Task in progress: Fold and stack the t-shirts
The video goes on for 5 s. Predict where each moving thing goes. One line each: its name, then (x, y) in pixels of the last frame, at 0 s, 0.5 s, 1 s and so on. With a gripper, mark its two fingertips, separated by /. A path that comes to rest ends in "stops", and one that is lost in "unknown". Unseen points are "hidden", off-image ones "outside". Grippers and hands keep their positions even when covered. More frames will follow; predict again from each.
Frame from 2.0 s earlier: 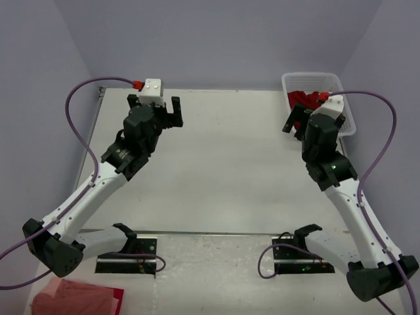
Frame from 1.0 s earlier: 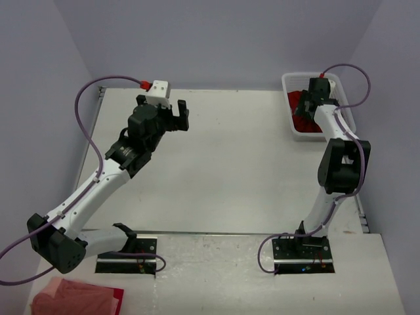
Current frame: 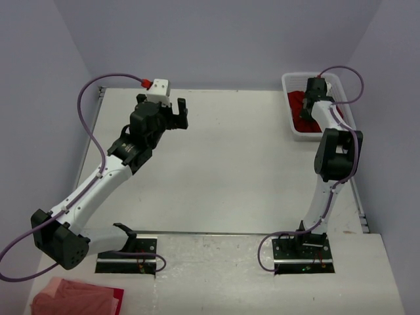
dark red t-shirt: (314, 113) (317, 77) (268, 67) (254, 108) (245, 113) (238, 121) (244, 116) (247, 116) (252, 123) (243, 137) (222, 159)
robot's left gripper: (161, 106)/(186, 109) (143, 118)/(165, 113) (162, 119)/(181, 116) (208, 135)/(209, 129) (212, 123)/(216, 132) (234, 151)/(239, 155) (231, 146)/(236, 156) (240, 158)/(241, 165) (249, 156)/(249, 156) (183, 135)/(183, 135) (162, 147)/(162, 147)
robot's right gripper: (309, 119)/(309, 119) (323, 63)/(323, 63) (302, 19)/(302, 19) (270, 62)/(270, 62) (267, 61)/(267, 61) (246, 73)/(246, 73) (256, 69)/(256, 69) (259, 70)/(259, 70) (266, 71)/(266, 71) (267, 103)/(267, 103) (254, 148)/(254, 148)

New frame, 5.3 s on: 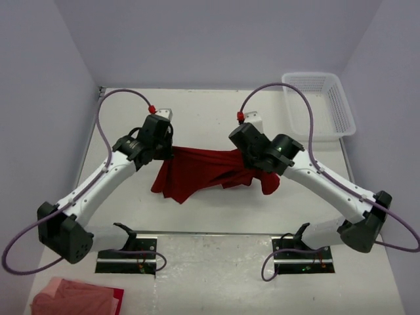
dark red t-shirt: (211, 171) (201, 173) (194, 175) (194, 175) (194, 175) (194, 175) (195, 173) (197, 172) (197, 171) (199, 175) (201, 168)
robot's left gripper: (170, 152)/(170, 152) (130, 139)/(151, 133) (145, 151)/(160, 149) (148, 151)/(164, 149) (148, 152)/(163, 151) (154, 162)/(169, 162) (171, 182)/(181, 183) (177, 192)/(187, 193) (179, 193)/(180, 193) (175, 171)/(175, 171) (147, 144)/(147, 144)
robot's right gripper: (251, 157)/(252, 157) (252, 145)/(276, 143) (243, 194)/(258, 192) (241, 211)/(254, 211) (241, 208)/(242, 208) (233, 176)/(233, 176) (228, 155)/(228, 155) (238, 148)/(238, 148) (241, 152)/(241, 152) (244, 151)/(244, 151) (263, 128)/(263, 128)

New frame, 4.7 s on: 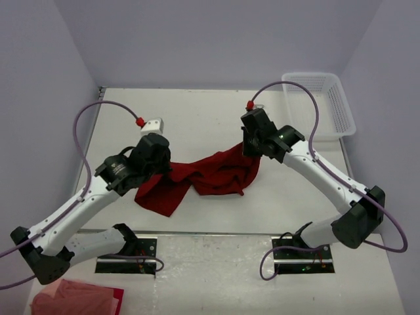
dark red t-shirt: (199, 177) (201, 164) (204, 162) (218, 166) (225, 144) (220, 125) (228, 138) (210, 142) (194, 131) (197, 125) (197, 125)
robot's left gripper: (168, 161)/(168, 161) (136, 132)/(136, 132) (69, 115)/(69, 115) (71, 105)/(71, 105) (92, 49)/(92, 49) (92, 45)/(92, 45) (75, 54)/(75, 54) (123, 76)/(123, 76) (110, 84)/(116, 82) (94, 80)/(116, 72) (116, 140)/(135, 128)
robot's right gripper: (246, 150)/(246, 150) (275, 118)/(275, 118) (326, 123)/(326, 123) (344, 113)/(344, 113) (350, 45)/(350, 45) (335, 45)/(335, 45) (375, 52)/(375, 52) (243, 47)/(243, 47) (241, 72)/(254, 64) (239, 74)/(262, 68) (233, 160)/(246, 163)

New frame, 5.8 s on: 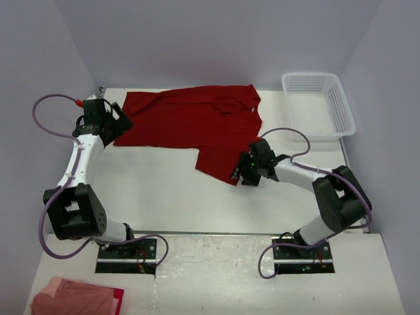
dark red t-shirt: (197, 125) (197, 125) (197, 125) (197, 125) (197, 125) (198, 126) (198, 127) (196, 125) (188, 126) (193, 122) (195, 108)
robot's left gripper: (112, 139)/(130, 125) (112, 138)/(130, 124) (112, 144)/(130, 130) (107, 152)/(119, 140) (113, 151)/(120, 144) (112, 148)/(118, 141) (116, 142)/(117, 141) (115, 128)/(115, 128) (110, 99)/(110, 99) (107, 90)/(107, 90) (100, 64)/(100, 64)
robot's right gripper: (231, 177)/(241, 182) (224, 176)/(228, 178) (229, 180)/(229, 180) (231, 179)/(231, 179) (232, 179)/(232, 179) (231, 179)/(231, 179) (232, 179)/(232, 179) (238, 154)/(238, 154) (260, 107)/(260, 107) (265, 93)/(265, 93) (298, 61)/(298, 61)

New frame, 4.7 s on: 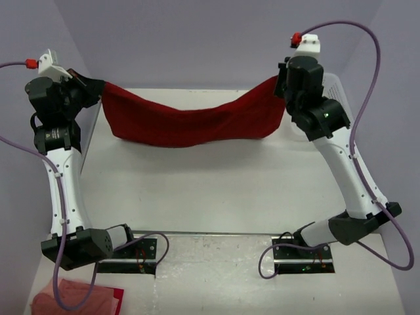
dark red t-shirt: (195, 120) (195, 105) (219, 80) (216, 148) (203, 182) (195, 162) (198, 146) (201, 138) (222, 138) (238, 161) (222, 177)
robot's left gripper: (103, 81)/(103, 81) (100, 59)/(100, 59) (89, 37)/(89, 37) (56, 41)/(56, 41) (74, 49)/(74, 49) (120, 106)/(120, 106) (133, 105)/(133, 105) (132, 98)/(132, 98) (119, 54)/(119, 54) (96, 78)/(96, 78) (109, 60)/(109, 60)
robot's right gripper: (284, 77)/(284, 77) (295, 57)/(295, 57) (344, 39)/(344, 39) outside (348, 67)/(348, 67) (255, 79)/(255, 79) (265, 82)/(265, 82) (265, 85)/(265, 85) (318, 46)/(318, 46) (403, 94)/(403, 94) (384, 65)/(384, 65)

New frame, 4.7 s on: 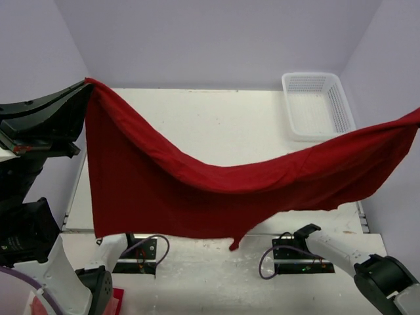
dark red t-shirt: (228, 180) (220, 176) (209, 179) (208, 167) (210, 152) (209, 148) (209, 128) (248, 169) (197, 137) (205, 71) (207, 34)
robot's left gripper: (89, 79)/(89, 79) (125, 73)/(125, 73) (145, 115)/(145, 115) (145, 105)/(145, 105) (138, 96)/(138, 96) (139, 93)/(139, 93) (125, 50)/(125, 50) (106, 61)/(106, 61) (118, 16)/(118, 16) (108, 12)/(108, 12) (128, 52)/(128, 52)
robot's right gripper: outside (315, 56)/(315, 56) (258, 97)/(258, 97) (263, 86)/(263, 86) (264, 72)/(264, 72) (262, 79)/(262, 79) (285, 39)/(285, 39) (397, 123)/(397, 123) (278, 9)/(278, 9) (276, 8)/(276, 8) (265, 76)/(265, 76)

